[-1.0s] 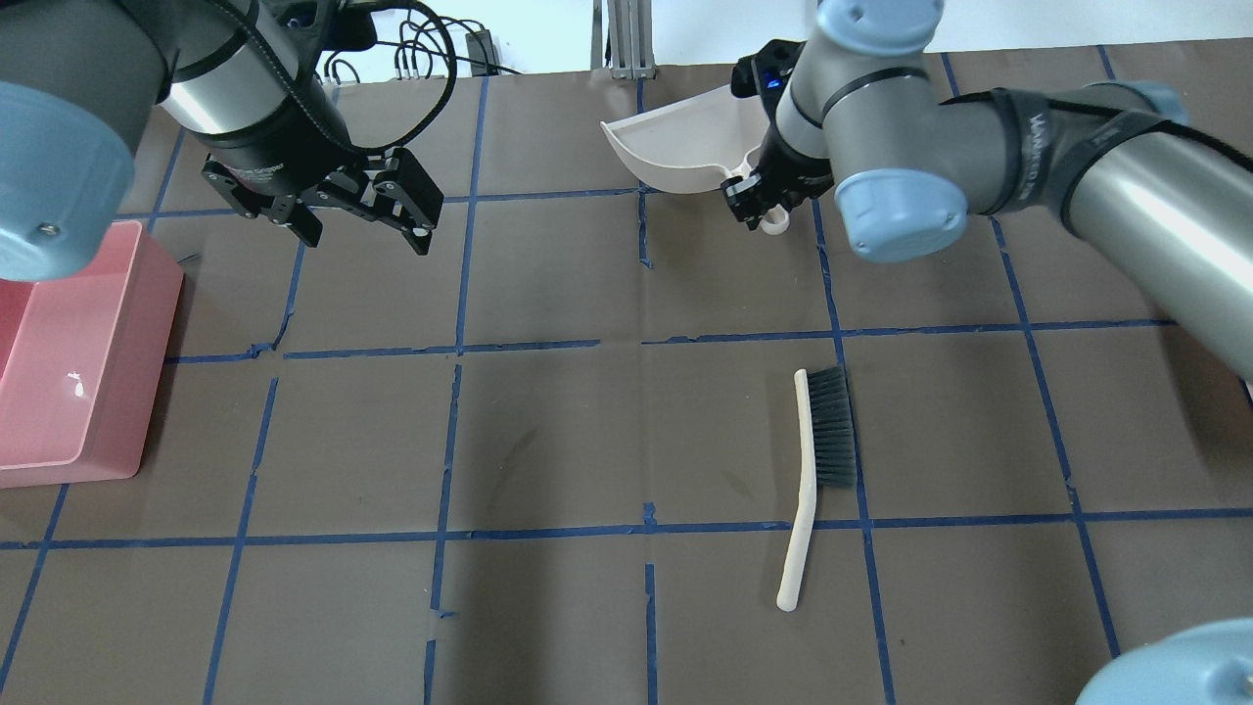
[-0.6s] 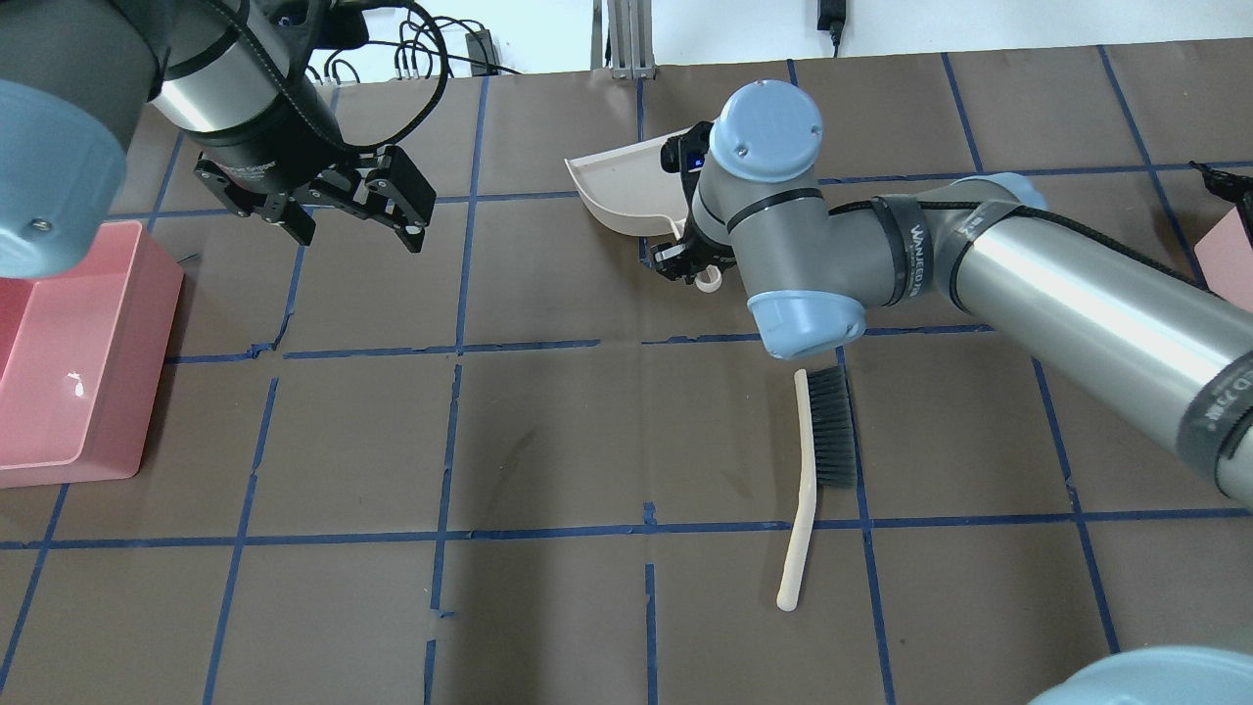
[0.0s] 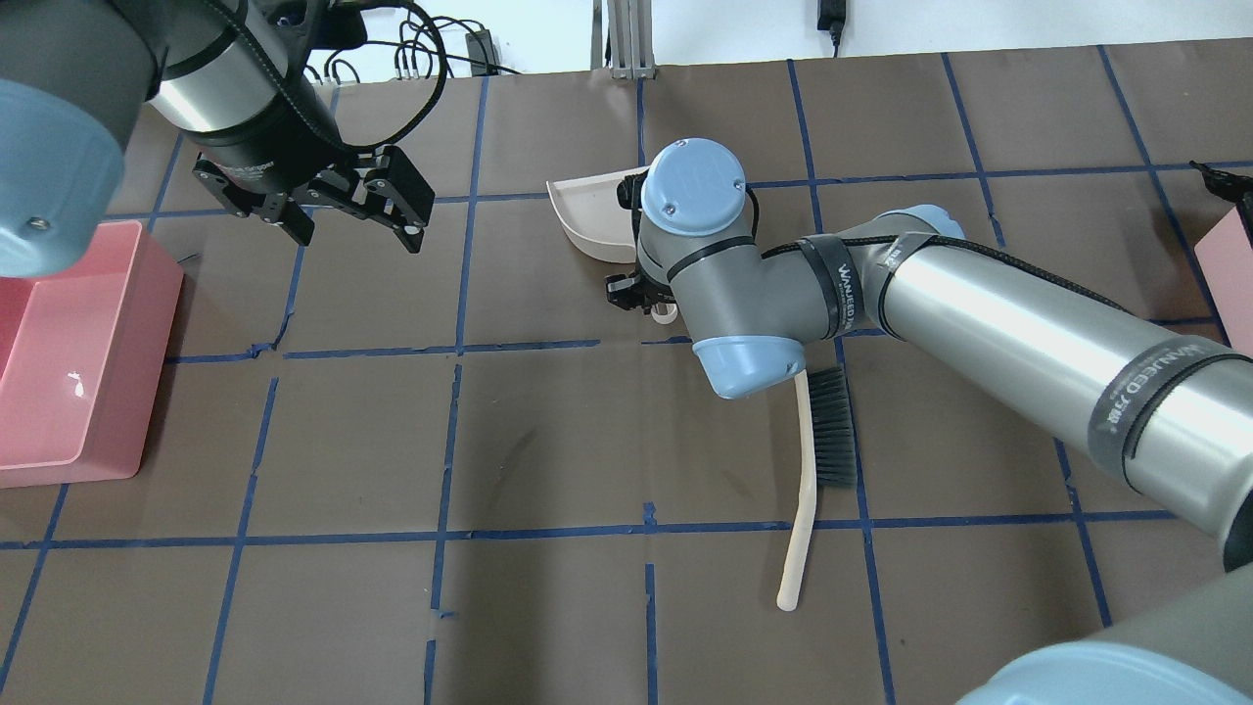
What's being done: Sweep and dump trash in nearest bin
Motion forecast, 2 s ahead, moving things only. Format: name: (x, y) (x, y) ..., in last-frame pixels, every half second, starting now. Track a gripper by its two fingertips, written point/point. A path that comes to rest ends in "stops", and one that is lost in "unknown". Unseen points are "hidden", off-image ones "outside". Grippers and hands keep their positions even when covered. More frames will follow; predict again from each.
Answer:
robot's right gripper: (646, 306)/(672, 302) (639, 255)/(707, 248) (703, 216)/(780, 208) (804, 202)/(895, 196) (883, 215)/(987, 206)

